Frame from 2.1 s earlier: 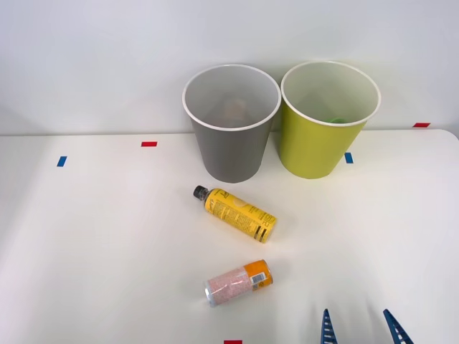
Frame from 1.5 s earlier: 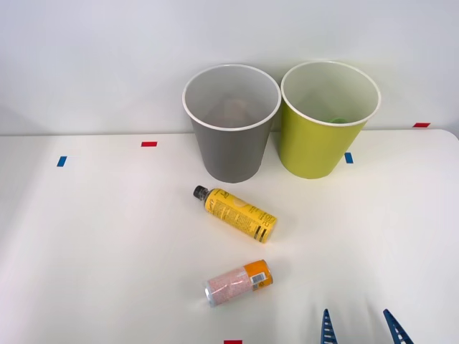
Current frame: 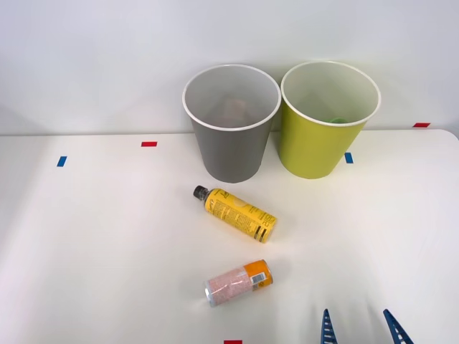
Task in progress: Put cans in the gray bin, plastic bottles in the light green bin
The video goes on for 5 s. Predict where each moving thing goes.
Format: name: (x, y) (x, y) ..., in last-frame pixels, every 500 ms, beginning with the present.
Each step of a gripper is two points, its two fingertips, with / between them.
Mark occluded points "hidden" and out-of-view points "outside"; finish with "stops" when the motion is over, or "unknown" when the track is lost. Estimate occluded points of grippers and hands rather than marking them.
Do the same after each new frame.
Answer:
robot's right gripper: (329, 313)/(384, 313) (329, 313)/(384, 313) (329, 313)/(384, 313) (329, 313)/(384, 313) (327, 319)/(382, 319) (323, 296)/(376, 291) (312, 278)/(363, 268) (288, 256)/(335, 241) (277, 266)/(313, 228) (279, 286)/(298, 233) (287, 308)/(283, 248)

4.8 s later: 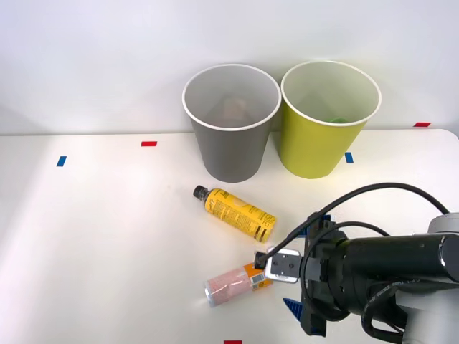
robot's right gripper: (287, 299)/(290, 241) (284, 324)/(272, 262) (275, 331)/(261, 268) (277, 320)/(264, 259) (267, 321)/(252, 262) (263, 328)/(247, 269) (255, 331)/(237, 273) (246, 332)/(231, 276) (236, 324)/(223, 270) (233, 315)/(220, 264) (231, 312)/(219, 262)

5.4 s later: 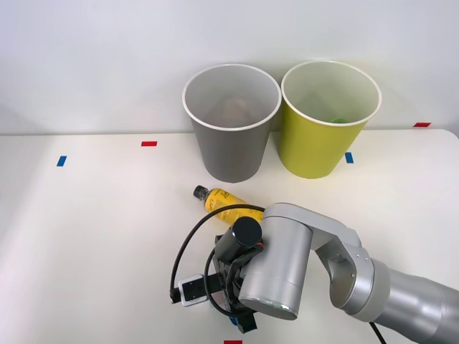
pink and orange can: (239, 283) (227, 267) (215, 251) (193, 214) (172, 159) (166, 102) (185, 58) (204, 45) (212, 42) (220, 74) (229, 117)
robot's right gripper: (230, 310)/(218, 262) (227, 288)/(225, 278) (208, 270)/(208, 269) (180, 216)/(181, 215) (159, 151)/(160, 151) (147, 90)/(148, 89) (174, 36)/(174, 36) (197, 28)/(198, 28) (206, 25)/(207, 25) (195, 28)/(221, 22) (193, 30)/(238, 15)

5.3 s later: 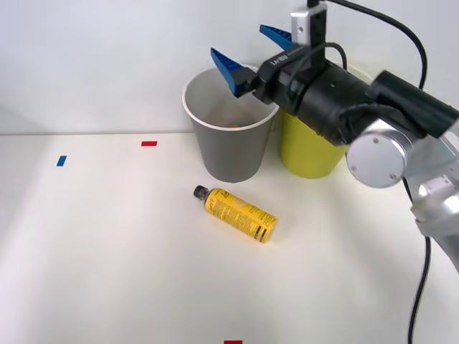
robot's right gripper: (216, 51)/(261, 30) (275, 98)/(321, 82) (309, 160)/(353, 153) (321, 194)/(364, 194) (330, 208)/(377, 206) (321, 211)/(369, 207) (313, 239)/(361, 231) (314, 270)/(364, 258) (310, 303)/(360, 292) (305, 312)/(356, 300) (305, 312)/(355, 300)

